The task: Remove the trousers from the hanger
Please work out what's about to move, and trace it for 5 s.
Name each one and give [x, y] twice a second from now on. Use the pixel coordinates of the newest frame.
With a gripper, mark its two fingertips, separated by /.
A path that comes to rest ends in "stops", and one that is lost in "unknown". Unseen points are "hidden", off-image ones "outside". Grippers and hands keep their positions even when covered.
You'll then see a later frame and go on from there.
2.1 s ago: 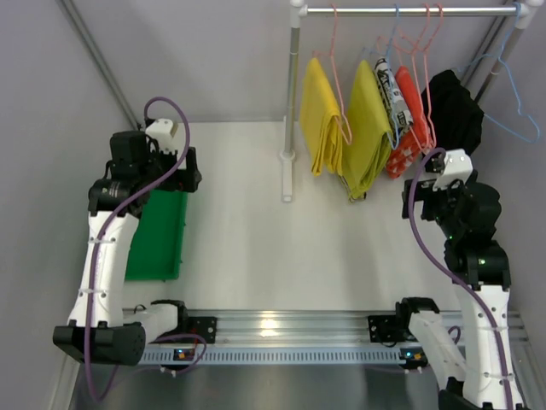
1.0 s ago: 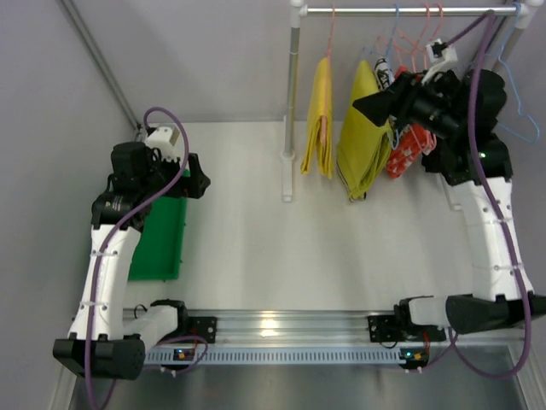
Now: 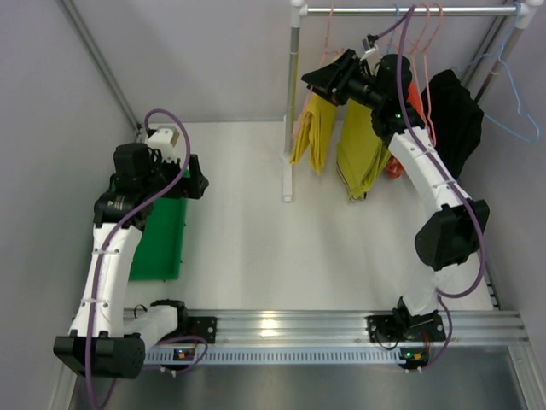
yellow trousers: [317, 116] [319, 123] [319, 122] [317, 119] [318, 117] [317, 109] [326, 91] [344, 103] [331, 104] [330, 102] [344, 104]
pink wire hanger: [318, 79] [314, 76] [315, 76] [317, 78] [321, 79] [322, 75] [331, 66] [345, 83] [334, 90] [335, 91] [344, 92]
robot's left gripper: [177, 179]/[207, 182] [178, 182]/[208, 184] [179, 185]/[209, 187] [180, 187]/[209, 190] [179, 186]/[209, 189] [181, 181]/[210, 185] [186, 172]/[215, 178] [217, 171]/[244, 190] [267, 153]/[296, 179] [284, 129]/[316, 149] [288, 120]/[319, 137]
robot's right gripper: [302, 78]/[307, 86] [297, 73]/[300, 80] [284, 66]/[286, 71] [287, 76]/[290, 86] [293, 79]/[293, 79] [292, 77]/[292, 78] [302, 72]/[302, 72] [311, 75]/[311, 75] [298, 85]/[298, 85] [296, 85]/[296, 85] [308, 82]/[308, 82]

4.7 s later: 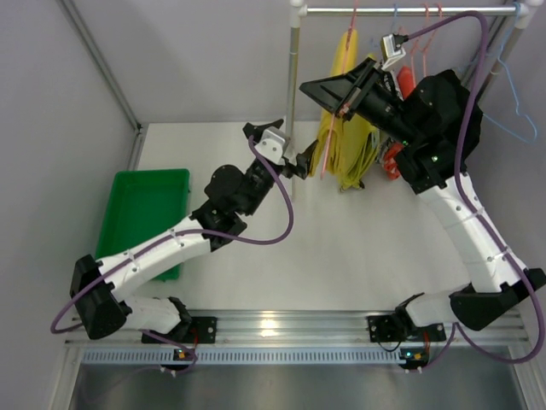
yellow trousers: [334, 102] [350, 105] [344, 114] [343, 117] [345, 116] [339, 113] [331, 120] [323, 129] [311, 116] [244, 95] [90, 152]
pink wire hanger: [340, 91] [347, 92] [344, 92] [344, 90] [346, 89] [349, 91] [354, 102] [354, 121] [352, 138] [349, 154] [346, 162]
robot's left gripper: [284, 121]/[317, 140] [288, 120]/[319, 137] [296, 122]/[327, 139] [301, 116]/[332, 132] [308, 110]/[340, 129] [313, 108]/[339, 121] [323, 115]/[327, 118] [320, 118]/[324, 120] [301, 68]/[306, 69] [233, 26]/[239, 28] [66, 120]/[72, 119]
robot's right gripper: [301, 85]/[301, 85] [309, 81]/[309, 81] [305, 83]/[305, 83] [307, 74]/[307, 74] [308, 72]/[308, 72] [307, 74]/[307, 74] [325, 91]/[325, 91] [327, 124]/[327, 124] [325, 157]/[325, 157] [324, 164]/[324, 164] [322, 170]/[322, 170]

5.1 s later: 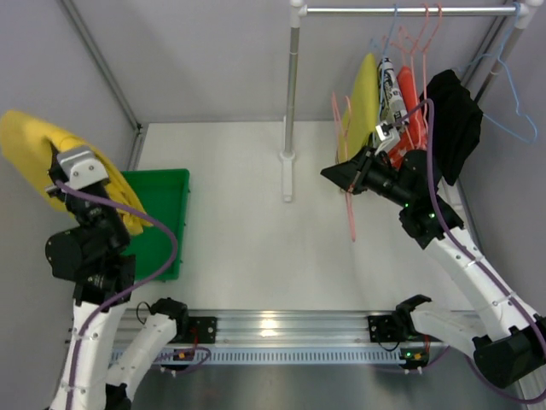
yellow trousers: [70, 168] [75, 240] [102, 230] [138, 224] [150, 223] [157, 222] stops
pink wire hanger: [346, 162] [346, 166] [343, 166] [343, 164] [342, 145] [342, 124] [332, 94] [321, 69] [318, 67] [314, 72] [312, 73]
robot's left gripper: [56, 138]/[62, 136] [58, 211]/[62, 209] [86, 200]/[89, 199] [145, 181]/[153, 183] [141, 161]/[175, 165] [156, 152]/[191, 160] [159, 154]/[193, 160] [152, 158]/[188, 163] stops
robot's right gripper: [322, 170]/[322, 170] [322, 174]/[322, 174] [320, 175]/[320, 175] [320, 171]/[320, 171] [328, 178]/[328, 178] [328, 156]/[328, 156] [299, 96]/[299, 96] [304, 74]/[304, 74] [296, 81]/[297, 81] [292, 83]/[308, 90] [338, 77]/[359, 79]

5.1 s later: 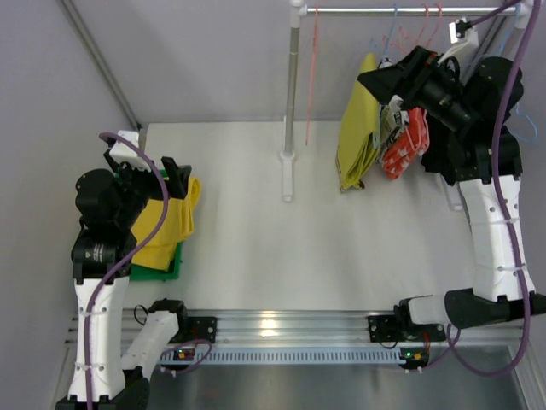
olive-green trousers: [360, 125] [360, 125] [360, 125] [360, 125] [359, 125] [359, 122] [362, 116] [372, 117] [385, 136] [389, 143] [384, 143]
blue wire hanger: [381, 80] [381, 80] [380, 79] [380, 79] [379, 79] [379, 77] [384, 73] [400, 79] [416, 98] stops
robot's left gripper: [154, 161]/[189, 166] [154, 161]/[190, 166] [156, 161]/[191, 165] [157, 160]/[192, 164] [157, 160]/[192, 164] [157, 160]/[191, 164] [156, 160]/[191, 163] [156, 147]/[192, 159] [223, 128]/[251, 156] [318, 151]/[345, 186] [351, 160]/[380, 186]
robot's right gripper: [359, 76]/[380, 78] [368, 87]/[384, 96] [361, 79]/[371, 90] [357, 81]/[361, 87] [357, 85]/[357, 85] [357, 79]/[357, 79] [362, 68]/[362, 68] [374, 70]/[374, 70] [391, 90]/[391, 90] stops

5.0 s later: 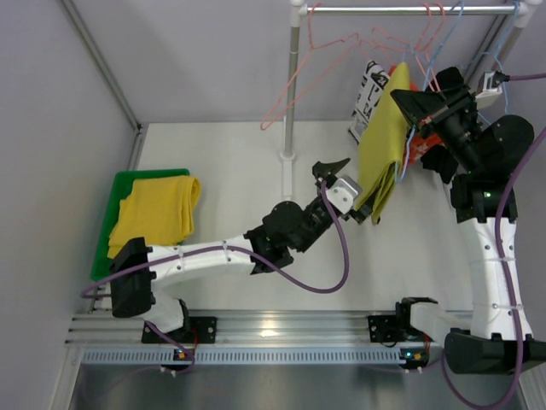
olive-green trousers: [384, 143] [386, 154] [386, 157] [384, 154] [384, 150] [386, 147] [357, 157] [350, 116] [301, 92] [112, 90] [42, 166]
blue wire hanger: [416, 99] [417, 104] [418, 106] [415, 106] [413, 109] [411, 111] [396, 130] [391, 146] [390, 159] [386, 162] [381, 162]
robot's left gripper: [351, 160]/[380, 186] [361, 157]/[388, 177] [367, 157]/[391, 174] [371, 155]/[390, 168] [376, 152]/[393, 163] [389, 152]/[390, 152] [360, 138]/[361, 139] [352, 75]/[354, 76] outside outside outside
robot's right gripper: [395, 89]/[395, 90] [393, 93]/[393, 93] [393, 95]/[393, 96] [388, 99]/[388, 99] [385, 103]/[385, 103] [383, 105]/[383, 105] [376, 129]/[376, 129] [369, 152]/[369, 152] [367, 165]/[367, 165] [365, 165]/[365, 165] [359, 165]/[359, 165]

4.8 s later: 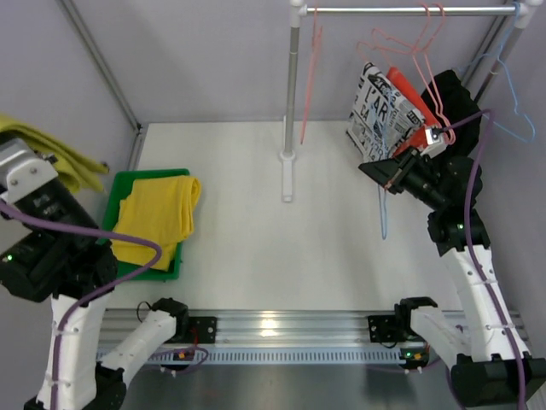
olive-green trousers: [30, 154] [60, 183] [79, 202] [116, 213] [144, 215] [149, 220] [152, 225] stops
blue wire hanger: [382, 164] [378, 160] [375, 157] [374, 157] [373, 156] [374, 160] [378, 156] [376, 139] [358, 95] [345, 72] [338, 69]
robot's left gripper: outside [23, 168]/[25, 168] [58, 161]/[59, 161] [92, 162]/[94, 162] [124, 159]/[125, 159] [158, 197]/[159, 197] [167, 199]/[194, 210] [169, 164]/[197, 179] [162, 160]/[193, 169] [156, 161]/[188, 164] [153, 163]/[185, 166]
robot's right gripper: [361, 164]/[361, 164] [357, 163]/[357, 163] [354, 163]/[354, 163] [352, 164]/[352, 164] [352, 164]/[352, 164] [354, 168]/[354, 168] [363, 165]/[363, 165] [357, 153]/[357, 153] [335, 93]/[335, 93] [321, 67]/[321, 67] [315, 81]/[326, 90]

